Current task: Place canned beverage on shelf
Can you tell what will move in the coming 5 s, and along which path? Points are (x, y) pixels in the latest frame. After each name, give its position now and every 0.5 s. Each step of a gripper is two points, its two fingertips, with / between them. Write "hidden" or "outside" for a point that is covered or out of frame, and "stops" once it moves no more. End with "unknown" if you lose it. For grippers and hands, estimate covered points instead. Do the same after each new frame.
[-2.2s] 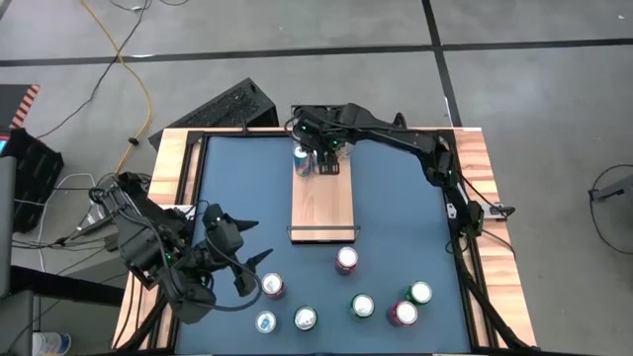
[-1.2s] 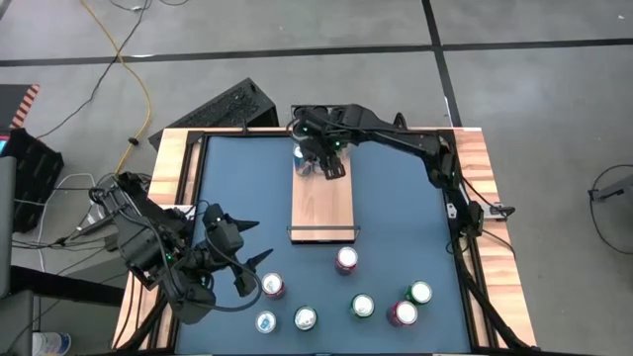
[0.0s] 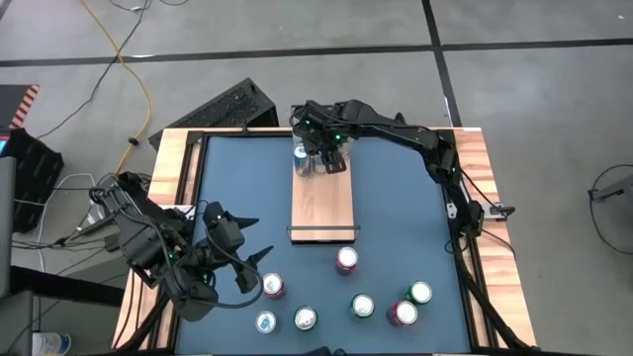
robot's right gripper: (324, 162)/(320, 144) (324, 162)/(323, 144) (325, 169)/(326, 150) (323, 167)/(325, 148) (319, 165)/(319, 146) (323, 163)/(323, 162) (317, 160)/(317, 160) (318, 165)/(318, 165) (319, 157)/(319, 157) (335, 153)/(335, 153) (360, 200)/(360, 200)

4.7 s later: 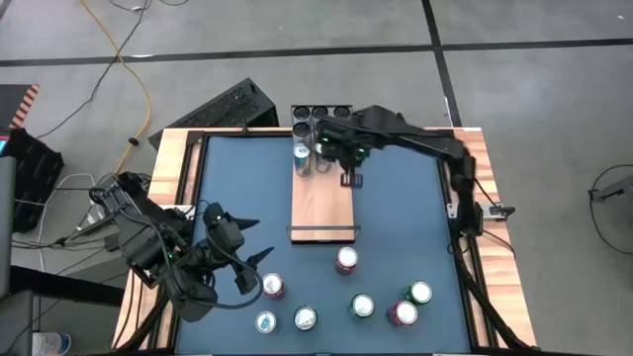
slim silver and blue can: (266, 321) (266, 321) (266, 321) (266, 321) (266, 321) (266, 321) (266, 321) (266, 321) (269, 320) (275, 317) (294, 195)
robot's left gripper: (262, 222)/(275, 248) (268, 240)/(275, 267) (256, 292)/(256, 321) (270, 320)/(266, 350) (272, 314)/(270, 343) (270, 314)/(267, 341) (274, 309)/(271, 336) (270, 306)/(268, 332) (271, 314)/(268, 333) (274, 305)/(267, 326) (282, 182)/(293, 199)
robot's right gripper: (345, 164)/(345, 164) (378, 235)/(378, 235) (397, 290)/(392, 272) (395, 317)/(391, 294) (380, 314)/(378, 292) (376, 308)/(375, 287) (376, 308)/(375, 287) (376, 307)/(374, 286) (373, 305)/(373, 284) (375, 293)/(375, 271) (368, 258)/(375, 237)

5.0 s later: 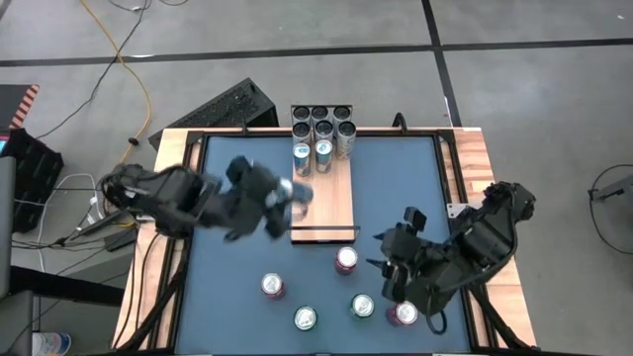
slim silver and blue can: (294, 195) (300, 182) hidden hidden hidden (323, 197) (323, 197) hidden hidden (323, 197) (323, 197)
robot's left gripper: (282, 182)/(293, 199) (289, 164)/(304, 172) (301, 178)/(316, 187) (316, 182)/(330, 191) (317, 184)/(332, 193) (326, 182)/(340, 194) (272, 156)/(287, 173) (242, 161)/(254, 177) (247, 167)/(260, 185) stops
robot's right gripper: (368, 258)/(375, 237) (365, 220)/(373, 201) (386, 191)/(395, 173) (382, 192)/(391, 174) (382, 193)/(391, 175) (383, 196)/(392, 177) (367, 183)/(379, 167) (315, 199)/(326, 186) (317, 190)/(328, 175) (323, 192)/(334, 176) (317, 190)/(329, 176)

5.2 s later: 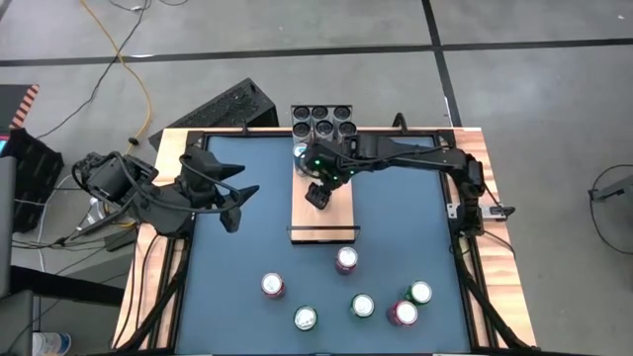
robot's left gripper: (247, 167)/(260, 186) (248, 169)/(260, 188) (248, 169)/(260, 189) (248, 169)/(260, 189) (248, 169)/(260, 189) (245, 169)/(257, 188) (245, 173)/(256, 193) (245, 173)/(256, 193) (244, 172)/(256, 193) (245, 174)/(256, 194) (289, 185)/(294, 206)
robot's right gripper: (310, 194)/(320, 179) (301, 195)/(310, 180) (320, 198)/(331, 182) (316, 191)/(331, 171) (320, 200)/(334, 181) (326, 200)/(331, 188) (335, 216)/(329, 201) (334, 215)/(325, 200) (332, 208)/(325, 191) (342, 203)/(343, 185) (360, 199)/(366, 180)

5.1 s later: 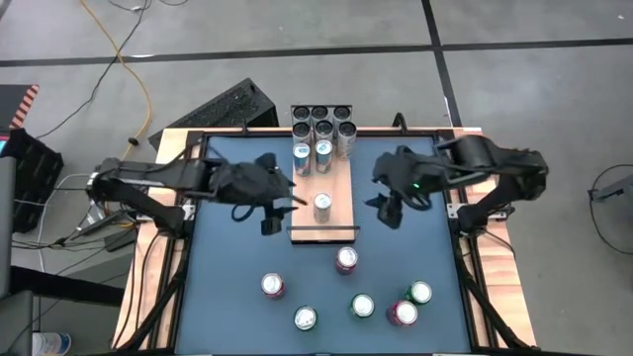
robot's left gripper: (295, 186)/(298, 206) (314, 184)/(311, 203) (324, 188)/(320, 206) (330, 191)/(325, 209) (328, 195)/(323, 212) (323, 185)/(326, 201) (321, 183)/(332, 192) (335, 186)/(346, 192) (315, 163)/(323, 175) (328, 178)/(330, 198) (332, 188)/(330, 211)
robot's right gripper: (365, 202)/(372, 183) (364, 224)/(369, 203) (361, 231)/(367, 210) (363, 230)/(370, 209) (364, 229)/(370, 209) (366, 232)/(372, 211) (373, 242)/(378, 220) (378, 248)/(385, 226) stops

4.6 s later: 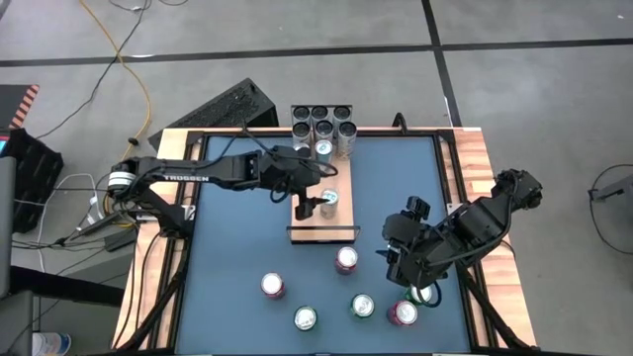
slim silver and blue can: (328, 204) (328, 204) (328, 204) (329, 200) (332, 197) (325, 192) (314, 195) (308, 195) (311, 196) (313, 197) (318, 200)
robot's left gripper: (327, 178)/(329, 200) (333, 188)/(331, 211) (334, 188)/(332, 210) (326, 185)/(328, 202) (327, 185)/(335, 196) (318, 179)/(329, 187) (308, 186)/(320, 193) (301, 185)/(314, 193) (302, 187)/(317, 197) (305, 190)/(322, 203) (309, 193)/(326, 205)
robot's right gripper: (378, 250)/(385, 228) (378, 250)/(385, 228) (378, 248)/(385, 227) (377, 248)/(385, 227) (376, 246)/(384, 225) (374, 241)/(384, 220) (373, 238)/(384, 218) stops

